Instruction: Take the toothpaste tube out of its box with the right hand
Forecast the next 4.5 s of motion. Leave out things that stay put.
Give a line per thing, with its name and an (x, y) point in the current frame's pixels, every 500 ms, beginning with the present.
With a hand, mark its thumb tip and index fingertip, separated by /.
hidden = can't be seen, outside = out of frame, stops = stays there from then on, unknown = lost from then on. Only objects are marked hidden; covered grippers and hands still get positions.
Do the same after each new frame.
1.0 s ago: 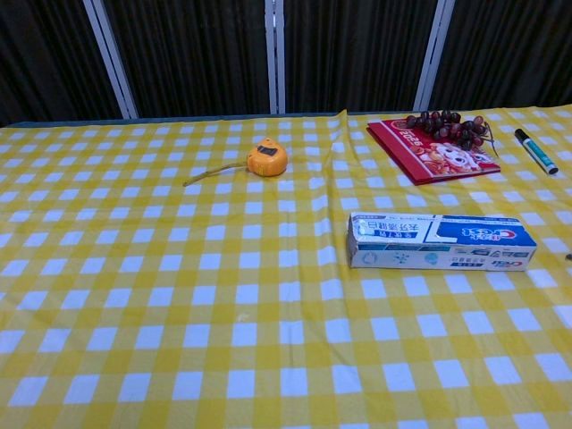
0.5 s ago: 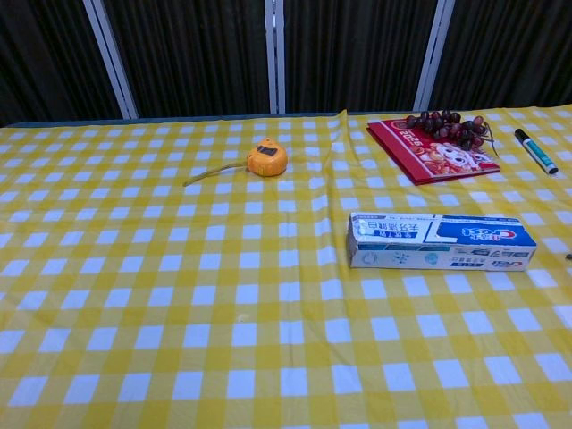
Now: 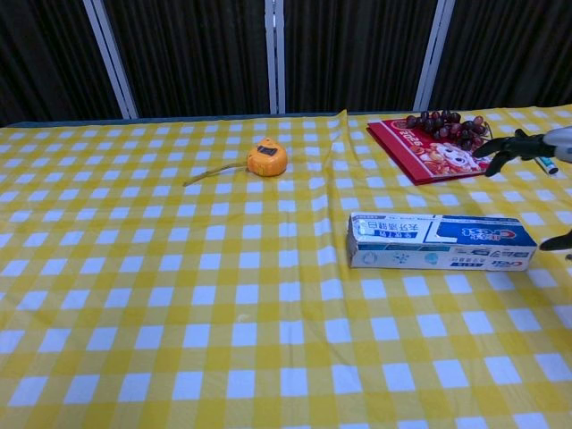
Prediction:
blue and white toothpaste box: (441, 242) (441, 242) (439, 232) (444, 162) (474, 73) (476, 11) (473, 52) (398, 186) (373, 262) (371, 273)
blue and white toothpaste tube: hidden hidden hidden hidden hidden (391, 109) (297, 172) (281, 183) stops
right robot hand: (541, 247)/(474, 155) (465, 256)/(418, 194) (450, 242)/(424, 201) (463, 176)/(435, 128) (500, 101)/(459, 46) outside (525, 48)/(451, 20) (445, 181)/(382, 140) (465, 227)/(380, 144) outside

